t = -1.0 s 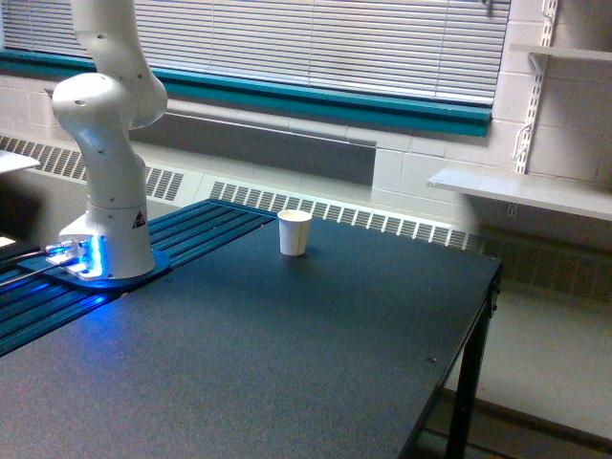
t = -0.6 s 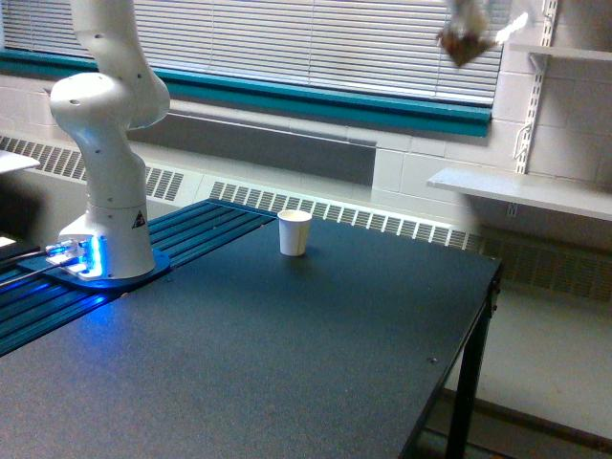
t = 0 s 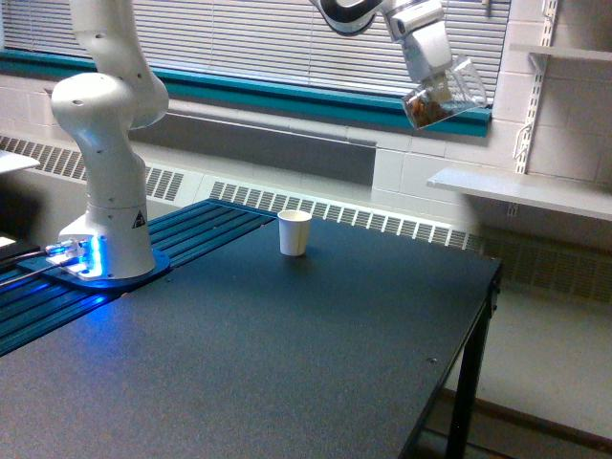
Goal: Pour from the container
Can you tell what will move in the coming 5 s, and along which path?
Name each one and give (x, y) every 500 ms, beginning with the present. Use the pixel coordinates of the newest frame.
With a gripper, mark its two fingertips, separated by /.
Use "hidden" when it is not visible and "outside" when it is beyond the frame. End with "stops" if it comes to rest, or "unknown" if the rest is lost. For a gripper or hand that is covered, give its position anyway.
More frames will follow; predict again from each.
clear plastic cup: (445, 94) (414, 96) (384, 107) (356, 117) (328, 126) (300, 136) (276, 149) (267, 159) (261, 168) (262, 177) (260, 183)
brown nuts: (426, 112) (396, 113) (368, 122) (340, 131) (313, 140) (285, 148) (263, 161) (253, 169) (249, 178) (251, 186) (254, 193)
gripper: (440, 102)/(439, 103) (411, 104)/(410, 104) (380, 116)/(380, 116) (355, 121)/(354, 121) (327, 132)/(327, 132) (300, 142)/(299, 142) (276, 155)/(276, 155) (267, 165)/(267, 164) (260, 173)/(261, 173) (261, 180)/(262, 180) (258, 188)/(258, 187)

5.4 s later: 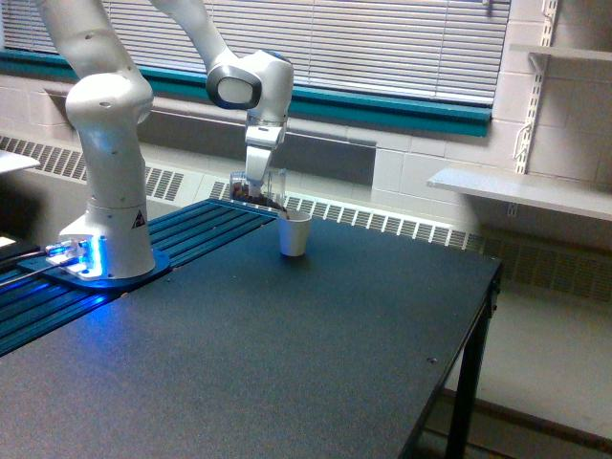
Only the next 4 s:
clear plastic cup: (258, 188) (259, 189) (260, 189) (260, 190) (262, 192) (264, 192) (266, 192) (267, 191) (271, 187)
brown nuts: (256, 199) (258, 200) (260, 202) (263, 203) (266, 206) (275, 210) (283, 213) hidden hidden

